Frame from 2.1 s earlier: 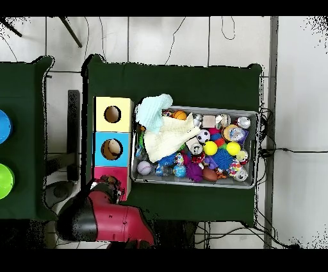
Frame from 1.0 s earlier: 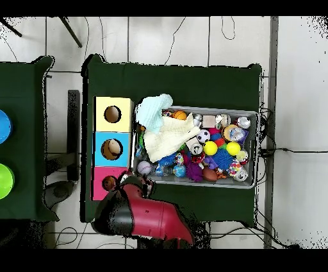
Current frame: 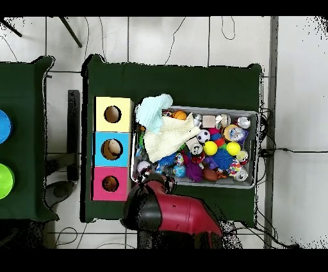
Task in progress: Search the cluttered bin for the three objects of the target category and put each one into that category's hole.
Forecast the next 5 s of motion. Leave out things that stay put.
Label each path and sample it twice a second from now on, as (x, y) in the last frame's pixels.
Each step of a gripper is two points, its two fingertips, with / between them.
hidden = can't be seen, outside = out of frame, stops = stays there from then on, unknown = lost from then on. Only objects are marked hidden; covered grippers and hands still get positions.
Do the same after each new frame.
gripper: (157, 168)/(167, 172) (160, 162)/(171, 166) (157, 154)/(168, 158) (157, 143)/(167, 146) (158, 137)/(169, 139) (164, 133)/(174, 135) (168, 130)/(179, 133) (169, 132)/(179, 134) (169, 130)/(179, 132) (169, 132)/(179, 134) (175, 134)/(185, 135)

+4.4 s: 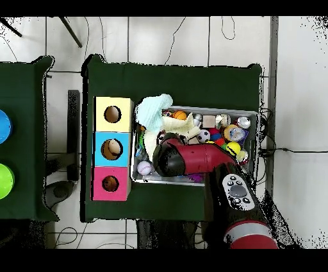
cream towel: (168, 138) (168, 138) (169, 138) (169, 138) (170, 138) (171, 137) (172, 137) (173, 139) (172, 147) (176, 162) (178, 183)
blue spiky ball: hidden hidden (167, 157) hidden hidden hidden hidden hidden hidden hidden (163, 203)
gripper: (169, 131)/(179, 133) (174, 134)/(184, 135) (176, 136)/(186, 137) (168, 147)/(177, 148) (168, 150)/(177, 150) (174, 150)/(179, 150) (179, 149)/(179, 149) (180, 154)/(180, 154) (178, 162)/(178, 162) (180, 174)/(180, 174) (182, 190)/(182, 190)

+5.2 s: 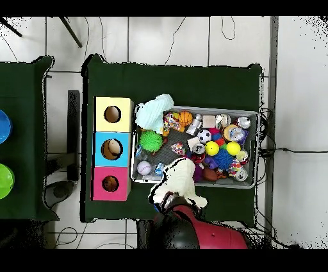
cream towel: (177, 188) (176, 195) (172, 199) (162, 195) (158, 197) stops
blue spiky ball: (163, 203) (159, 209) hidden hidden hidden (145, 211) stops
gripper: (182, 198)/(182, 199) (180, 205)/(180, 205) (175, 207)/(175, 207) (162, 202)/(164, 203) (156, 200)/(167, 203) (160, 200)/(171, 203) (175, 202)/(185, 206) (185, 197)/(196, 200) (192, 185)/(203, 188) (201, 174)/(211, 176) (205, 168)/(215, 170)

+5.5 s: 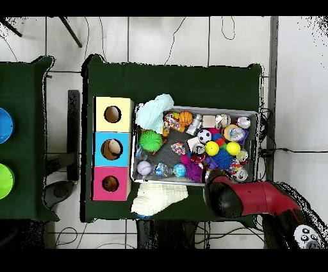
blue spiky ball: (223, 159) (223, 159) (223, 159) (222, 157) (221, 157) (221, 156) (219, 155) (212, 155) (204, 154) (197, 152) (189, 147)
wooden cube: (194, 143) (194, 143) (194, 143) (194, 143) (194, 143) (194, 143) (193, 143) (191, 142) (188, 141) (184, 139) (177, 136)
purple plastic block: (210, 163) (210, 163) (210, 163) (209, 161) (209, 161) (208, 161) (207, 160) (198, 156) (190, 152) (179, 150) (172, 147)
crushed red can: (198, 153) (198, 153) (198, 153) (198, 153) (198, 153) (198, 153) (197, 153) (184, 153) (172, 155) (164, 157) (161, 156)
gripper: (210, 167)/(220, 168) (218, 168)/(228, 169) (221, 168)/(231, 168) (219, 165)/(229, 164) (222, 162)/(227, 161) (223, 162)/(223, 162) (221, 161)/(221, 161) (209, 158)/(209, 158) (198, 157)/(198, 157) (192, 155)/(192, 155) (186, 152)/(186, 152)

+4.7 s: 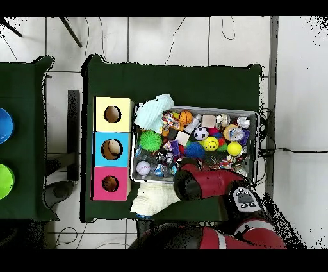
blue spiky ball: (195, 150) (187, 146) (182, 149) (180, 150) (186, 149) stops
yellow smiley ball: (211, 144) (210, 145) (207, 146) stops
purple spiky toy: hidden hidden (184, 165) (186, 165) (199, 162) stops
wooden cube: (182, 138) (175, 135) stops
purple plastic block: (175, 149) (171, 146) (167, 145) (166, 147) (168, 150) stops
crushed red can: (163, 157) (160, 156) (155, 156) (153, 156) stops
gripper: (189, 154)/(189, 154) (181, 152)/(181, 152) (174, 153)/(174, 153) (168, 155)/(177, 157) (172, 161)/(182, 164) (186, 171)/(195, 174) (204, 176)/(214, 180) (205, 179)/(214, 183) (201, 180)/(211, 183) (208, 176)/(217, 179) (212, 169)/(222, 172)

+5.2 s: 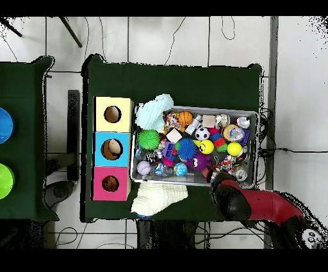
gripper: (213, 168)/(222, 170) (209, 165)/(218, 167) (208, 166)/(217, 168) (211, 167)/(221, 168) (216, 166)/(225, 168) (219, 166)/(228, 168) (220, 166)/(229, 168) (221, 167)/(230, 168) (221, 166)/(230, 167) (222, 166)/(231, 167) (222, 165)/(227, 166)

